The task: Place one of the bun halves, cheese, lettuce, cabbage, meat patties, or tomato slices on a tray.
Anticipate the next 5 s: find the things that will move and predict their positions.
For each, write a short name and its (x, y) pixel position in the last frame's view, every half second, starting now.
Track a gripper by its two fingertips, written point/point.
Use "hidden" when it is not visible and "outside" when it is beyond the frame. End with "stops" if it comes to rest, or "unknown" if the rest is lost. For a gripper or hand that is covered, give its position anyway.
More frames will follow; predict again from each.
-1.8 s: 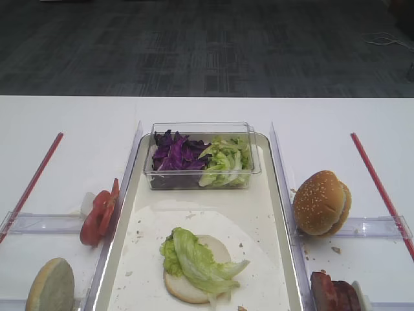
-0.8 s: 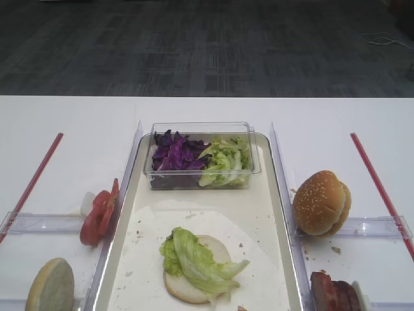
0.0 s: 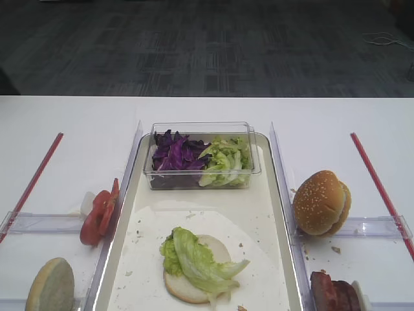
robot's right gripper: outside outside outside outside outside outside outside outside (370, 278)/(406, 277) (321, 274)/(354, 272) (307, 288)/(340, 286)

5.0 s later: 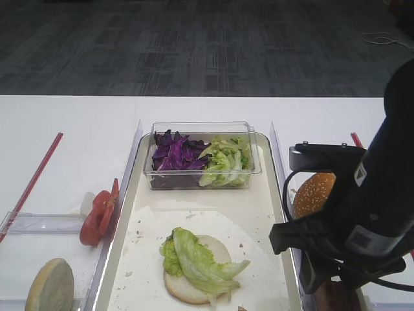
round meat slice: (324, 295) (324, 295) (324, 295) (325, 296) (325, 296) (325, 296) (326, 296) (329, 291) (332, 286) (333, 285) (323, 267)
robot's right gripper: (307, 289)/(339, 287) (305, 294)/(332, 292) (310, 292)/(326, 291) (319, 293)/(326, 292) (321, 293)/(328, 292) (321, 293)/(328, 293) (322, 291)/(328, 290) (324, 286)/(330, 285) (327, 274)/(334, 274) (329, 275)/(336, 275) (315, 250)/(322, 250)

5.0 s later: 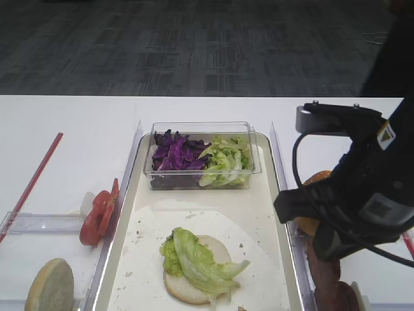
round meat slice: (324, 268) (307, 265) (270, 262) (232, 259) (213, 258) (203, 259) (194, 260) (193, 264) (195, 268) stops
robot's right gripper: (317, 253)/(323, 252) (300, 251)/(306, 250) (276, 231)/(281, 232) (230, 237)/(234, 238) (205, 233)/(208, 235) (191, 226)/(195, 228) (193, 242)/(196, 244) (196, 244)/(199, 245) (199, 252)/(202, 253) (194, 249)/(206, 254) (186, 234)/(207, 244)

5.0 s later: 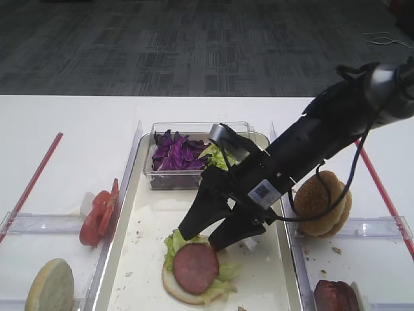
robot's right gripper: (187, 234)/(208, 243) (195, 230)/(220, 240) (194, 216)/(220, 226) (211, 205)/(240, 213) (255, 207)/(286, 207) (294, 210)/(328, 206) (291, 191)/(325, 187) (285, 168)/(319, 165) (312, 158)/(346, 156) (364, 146)/(397, 147) (378, 144)/(411, 145)

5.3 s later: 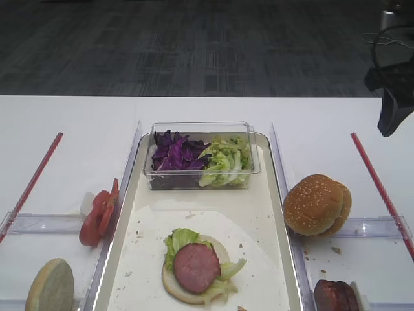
robot's right gripper: (388, 127)/outside outside outside outside outside outside outside outside stops

